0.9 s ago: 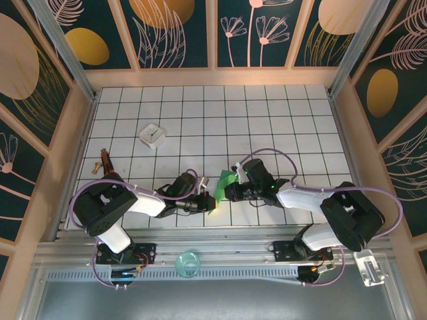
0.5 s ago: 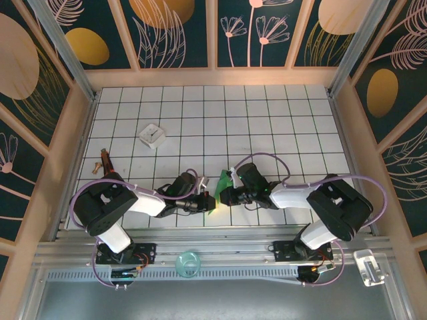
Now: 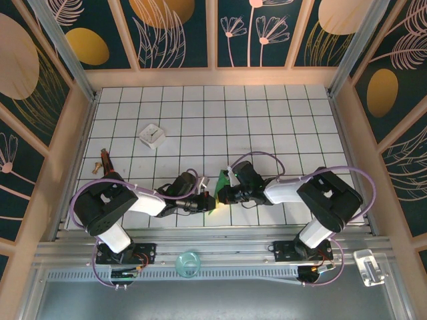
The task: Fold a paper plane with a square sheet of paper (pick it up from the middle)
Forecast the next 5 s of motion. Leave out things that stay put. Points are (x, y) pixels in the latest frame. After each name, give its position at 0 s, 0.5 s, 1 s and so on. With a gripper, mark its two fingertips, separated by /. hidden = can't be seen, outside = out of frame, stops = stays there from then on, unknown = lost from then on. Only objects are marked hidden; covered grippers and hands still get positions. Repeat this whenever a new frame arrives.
green folded paper: (223, 186) (227, 176) (227, 178) (227, 179) (227, 179) (228, 178) (228, 178) (228, 178) (223, 181) stops
robot's left gripper: (217, 207)/(217, 206) (217, 207)/(217, 207) (220, 196)/(220, 196) (219, 195)/(219, 195) (218, 197)/(219, 197) (218, 198)/(218, 198) (217, 199)/(218, 199) (217, 199)/(218, 199) (210, 190)/(217, 189) (210, 184)/(216, 181) (217, 183)/(220, 182)
robot's right gripper: (219, 198)/(219, 198) (224, 187)/(224, 187) (222, 189)/(222, 189) (221, 190)/(221, 190) (222, 189)/(222, 189) (226, 187)/(226, 187) (232, 179)/(232, 179) (242, 167)/(242, 167) (245, 159)/(247, 160) (236, 177)/(240, 178) (235, 179)/(240, 181)

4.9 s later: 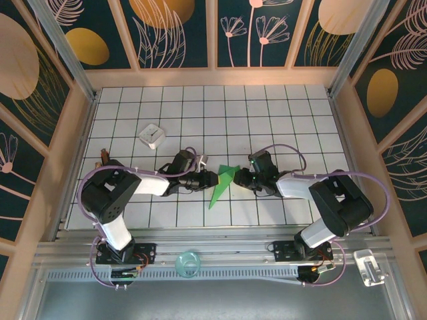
green folded paper: (223, 182) (216, 175) (204, 173) (218, 177) (218, 178) (216, 175) (216, 175) (217, 175) (217, 172) stops
robot's left gripper: (216, 183)/(220, 182) (212, 178)/(212, 178) (203, 171)/(203, 171) (220, 178)/(227, 178) (223, 180)/(231, 180) (211, 169)/(221, 168) (204, 173)/(212, 171) (209, 172)/(210, 172) (204, 172)/(204, 171) (198, 168)/(205, 165) (133, 138)/(156, 130)
robot's right gripper: (235, 179)/(240, 181) (236, 178)/(241, 179) (250, 164)/(255, 165) (255, 164)/(260, 167) (234, 175)/(238, 178) (224, 173)/(228, 176) (222, 172)/(225, 174) (223, 172)/(224, 173) (229, 170)/(229, 170) (235, 161)/(239, 164) (283, 127)/(305, 136)

